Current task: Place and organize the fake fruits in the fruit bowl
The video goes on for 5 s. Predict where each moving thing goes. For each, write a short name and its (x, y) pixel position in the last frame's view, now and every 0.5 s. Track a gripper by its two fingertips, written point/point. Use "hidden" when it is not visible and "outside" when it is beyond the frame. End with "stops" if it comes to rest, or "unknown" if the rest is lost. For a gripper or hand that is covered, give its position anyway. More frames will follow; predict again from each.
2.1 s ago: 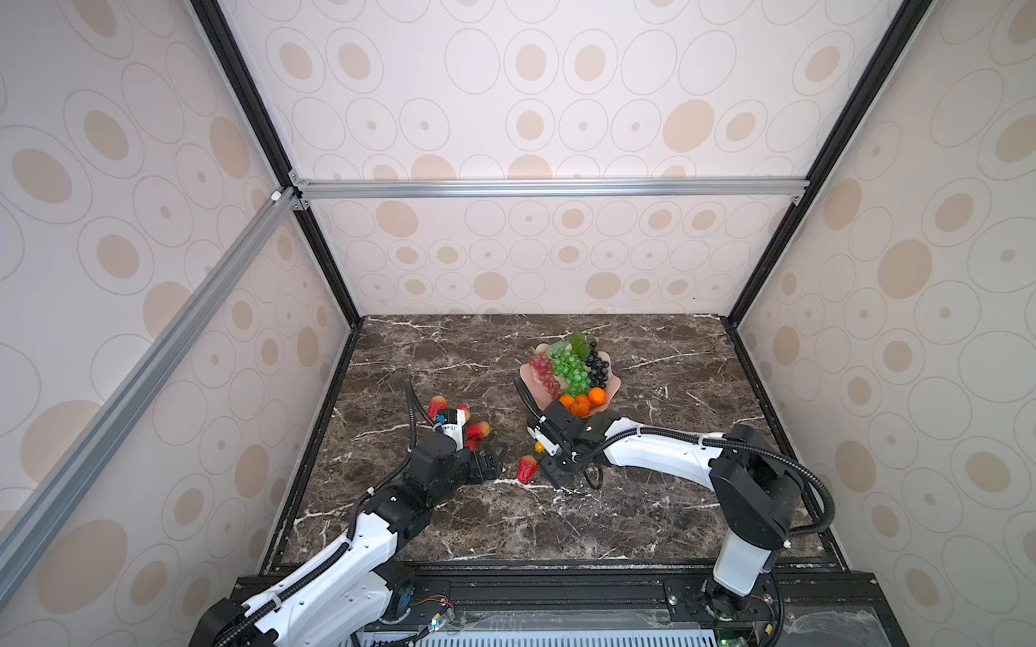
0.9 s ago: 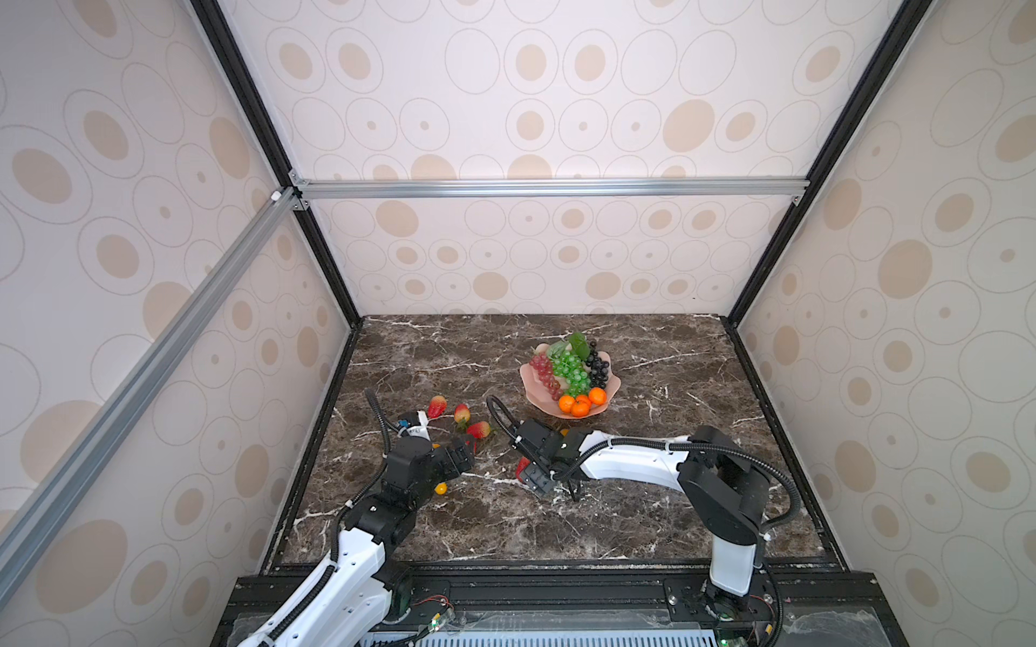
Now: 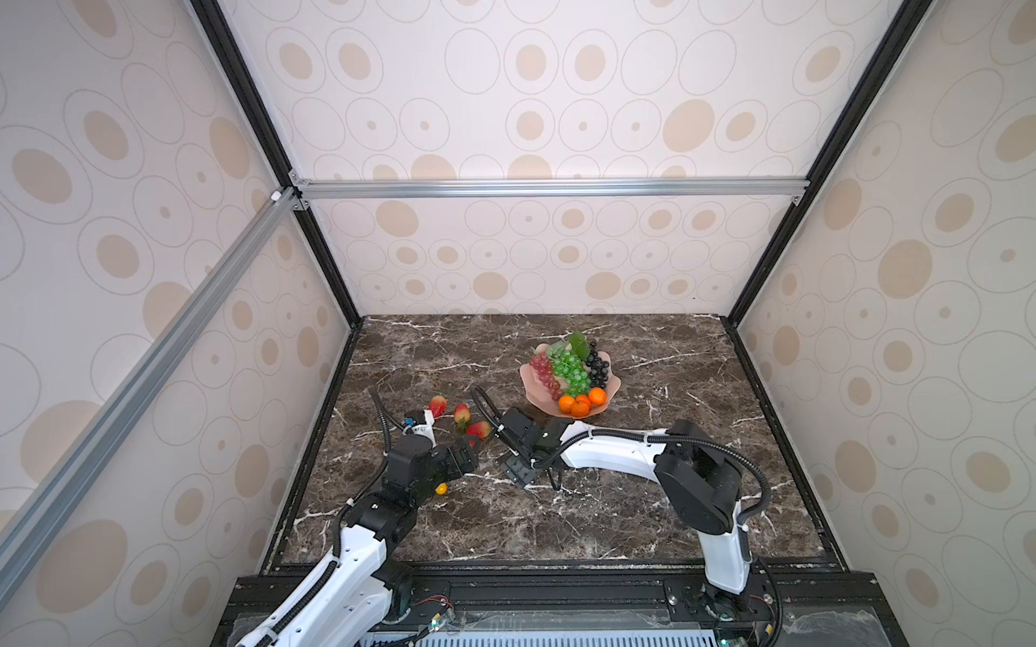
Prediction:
red fake strawberry: hidden (521, 461) (523, 461) (523, 461) (522, 461) (521, 461) (521, 461) (521, 461) (524, 455) (539, 427) (552, 404)
robot's left gripper: (444, 452)/(477, 439) (485, 457)/(517, 457) (490, 455)/(522, 455) (489, 455)/(521, 454) (489, 453)/(521, 453) (490, 453)/(522, 453) (491, 453)/(523, 453) (490, 451)/(522, 451) (487, 448)/(520, 447) (483, 435)/(517, 433) (498, 417)/(534, 415)
robot's right gripper: (513, 471)/(536, 447) (533, 467)/(551, 453) (537, 472)/(550, 462) (534, 472)/(546, 462) (530, 471)/(539, 462) (531, 470)/(538, 464) (533, 471)/(537, 468) (535, 471)/(536, 470) (535, 469)/(535, 469) (542, 446)/(542, 446) (574, 413)/(574, 413)

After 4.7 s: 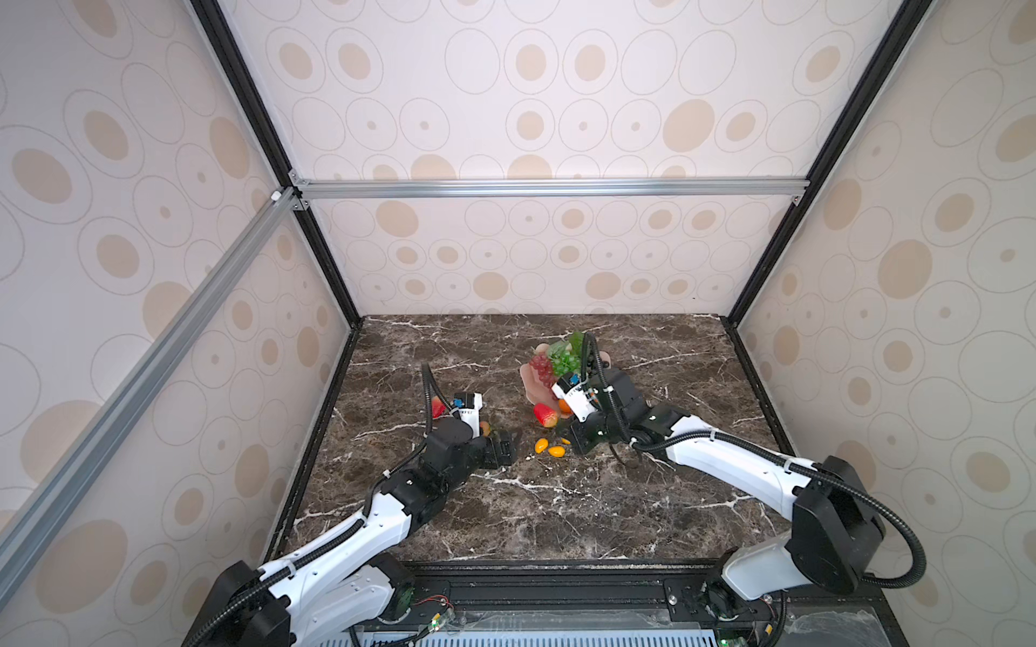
red fake strawberry: (546, 416) (556, 396) (545, 385) (540, 388) (537, 387) (536, 378) (531, 374) (532, 376) (534, 381) (536, 385) hidden
robot's left gripper: (487, 432)/(522, 430) (498, 409)/(534, 406) (492, 401)/(528, 399) (488, 397)/(524, 396) (485, 401)/(521, 400) (482, 401)/(519, 400) (481, 402)/(518, 400) (482, 403)/(518, 401) (481, 403)/(517, 401) (477, 406)/(512, 401) (459, 415)/(493, 407)
robot's right gripper: (558, 430)/(558, 430) (568, 410)/(568, 410) (554, 399)/(554, 399) (549, 401)/(549, 401) (548, 404)/(548, 404) (545, 392)/(545, 392) (539, 386)/(539, 386) (539, 392)/(541, 392) (538, 393)/(546, 390) (541, 391)/(558, 386) (549, 390)/(563, 384)

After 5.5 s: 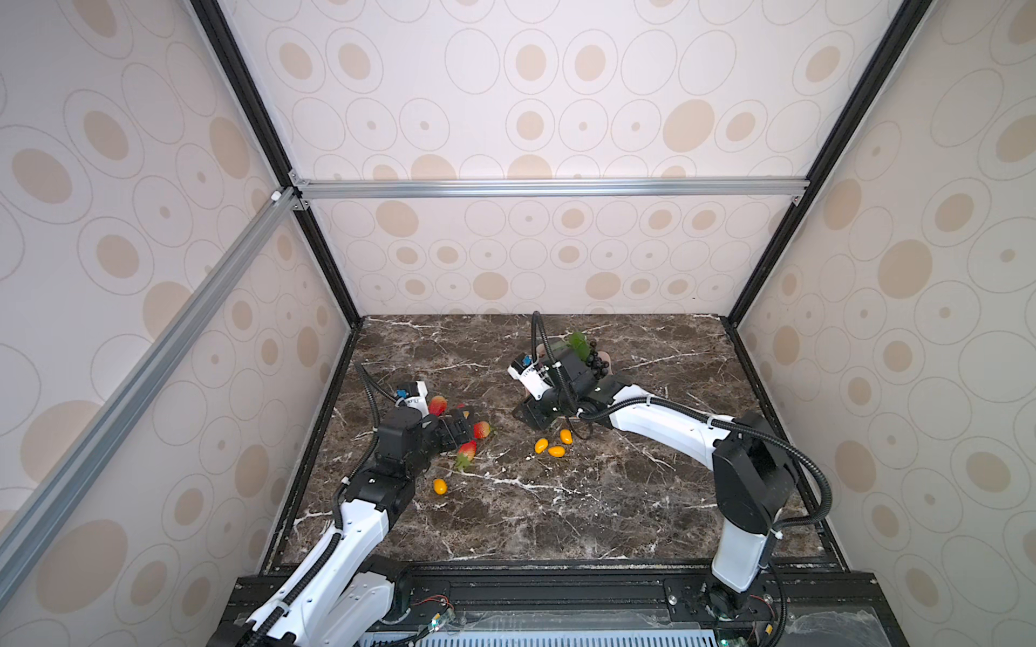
robot's left gripper: (437, 422)/(470, 408) (421, 430)/(453, 411) (422, 391)/(456, 377) (426, 388)/(461, 378) (431, 395)/(465, 388) (439, 398)/(471, 391) (443, 398)/(475, 391) (448, 398)/(480, 391) (453, 398)/(485, 392) stops
robot's right gripper: (513, 414)/(524, 403) (495, 429)/(505, 418) (522, 434)/(534, 422) (540, 429)/(554, 416) (542, 429)/(557, 416) (543, 431)/(558, 418) (543, 431)/(559, 418) (544, 431)/(559, 418) (544, 431)/(559, 418) stops

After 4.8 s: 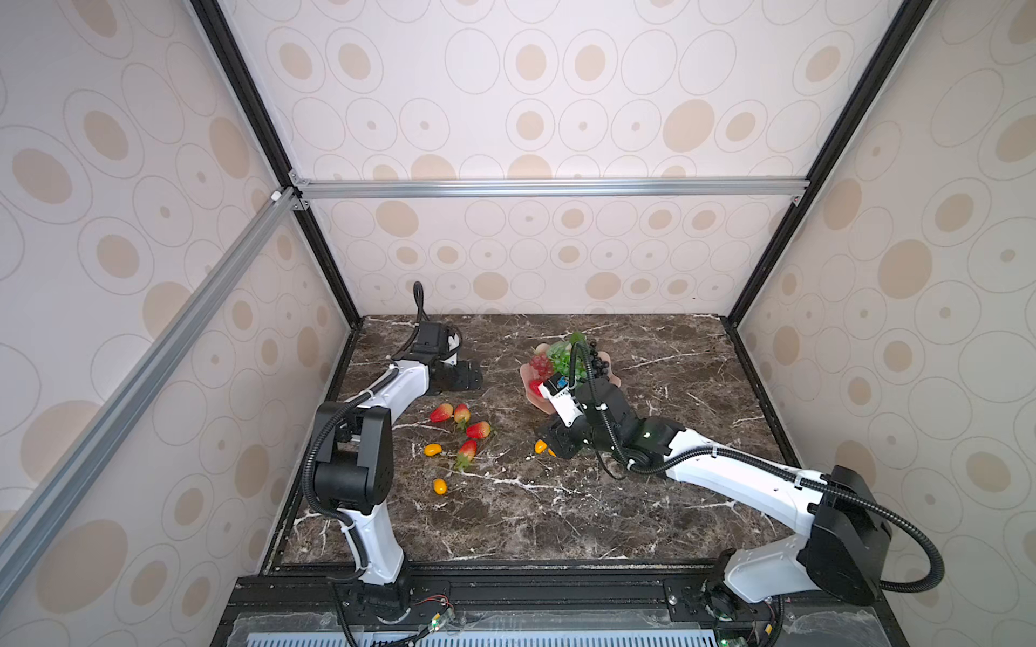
robot's left gripper: (450, 384)/(483, 378) (461, 399)/(495, 395) (463, 405)/(497, 402) (467, 414)/(501, 411) (467, 405)/(502, 403) (433, 408)/(469, 398) (411, 414)/(444, 396) (409, 415)/(441, 396) (410, 414)/(441, 396) (417, 419)/(444, 397) (428, 424)/(451, 400)
robot's right gripper: (536, 430)/(551, 418) (536, 430)/(551, 418) (537, 431)/(552, 418) (537, 431)/(552, 418) (535, 429)/(550, 417) (497, 418)/(512, 405) (464, 413)/(475, 402) (459, 412)/(466, 404) (455, 406)/(464, 399) (458, 402)/(469, 395) (466, 399)/(478, 392)

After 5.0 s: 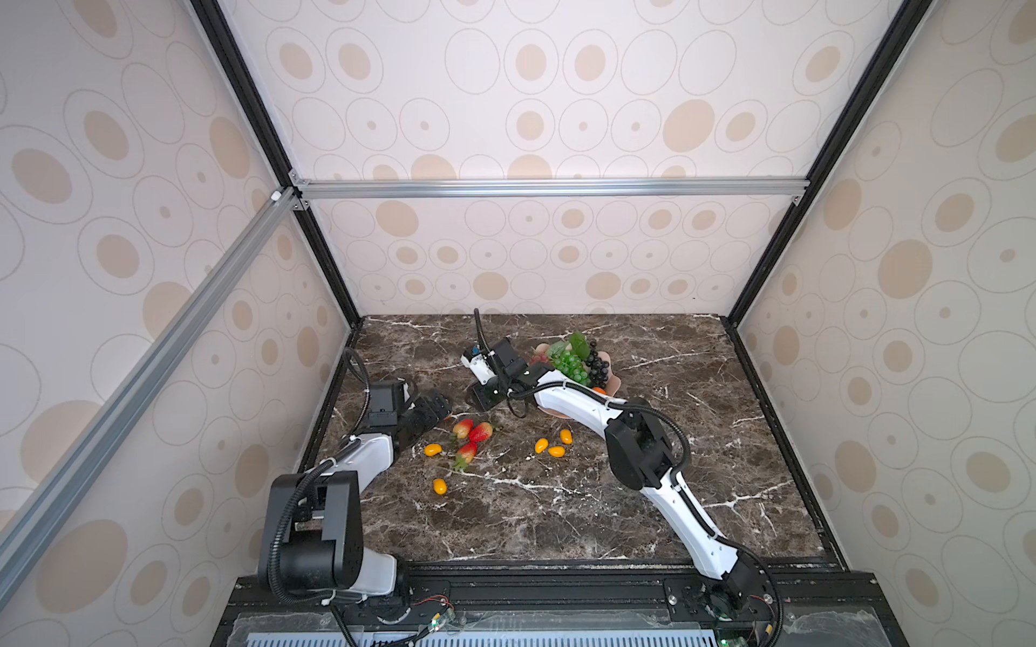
robot's left gripper: (428, 424)/(451, 400) (435, 426)/(456, 401) (438, 417)/(458, 392) (439, 414)/(459, 390) (427, 411)/(450, 386) (409, 401)/(437, 378) stops
robot's right gripper: (466, 399)/(478, 392) (470, 386)/(482, 378) (477, 389)/(490, 381) (471, 390)/(482, 383) (459, 404)/(469, 398) (454, 409)/(463, 404) (454, 414)/(462, 410) stops

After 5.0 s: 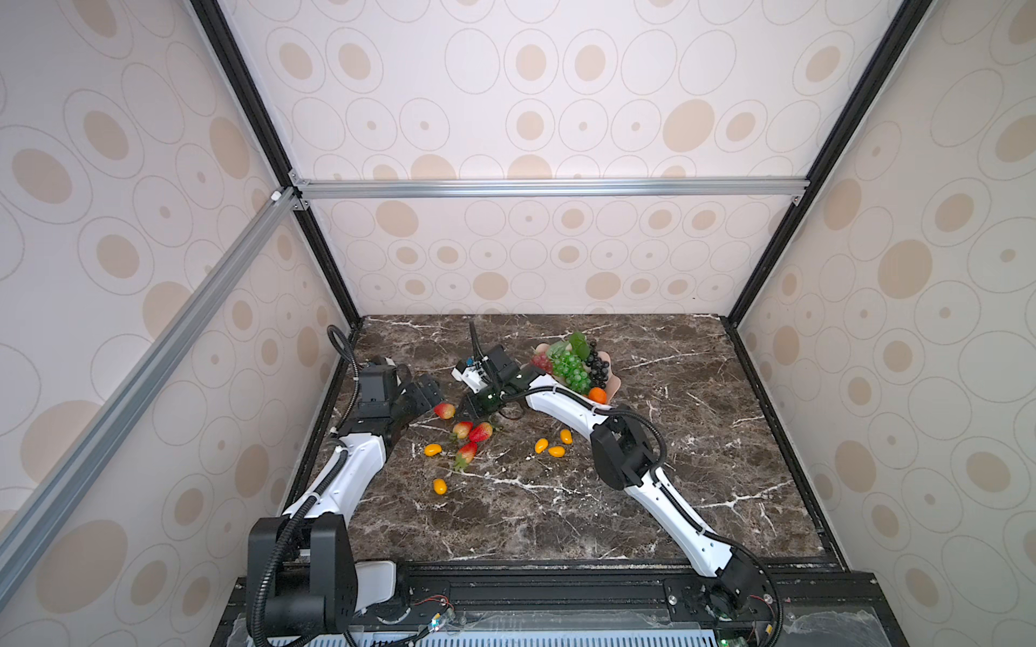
red and yellow fake strawberry: (444, 411) (444, 411) (449, 405) (458, 397) (482, 387) (507, 377) (529, 369) stops
robot's left gripper: (411, 405)/(439, 383) (411, 407)/(439, 385) (411, 409)/(440, 387) (416, 404)/(444, 384) (438, 398)/(467, 383) (472, 402)/(501, 391) (473, 402)/(502, 392) (473, 402)/(502, 392) (474, 404)/(504, 393) (476, 404)/(505, 394) (467, 403)/(497, 392)
robot's right gripper: (455, 417)/(458, 416) (457, 415)/(457, 415) (458, 415)/(458, 415) (463, 397)/(463, 397) (503, 385)/(503, 385) (527, 374)/(527, 374) (532, 373)/(532, 373) (534, 375)/(534, 375) (538, 384)/(538, 384) (540, 385)/(541, 385) (540, 378)/(550, 375)

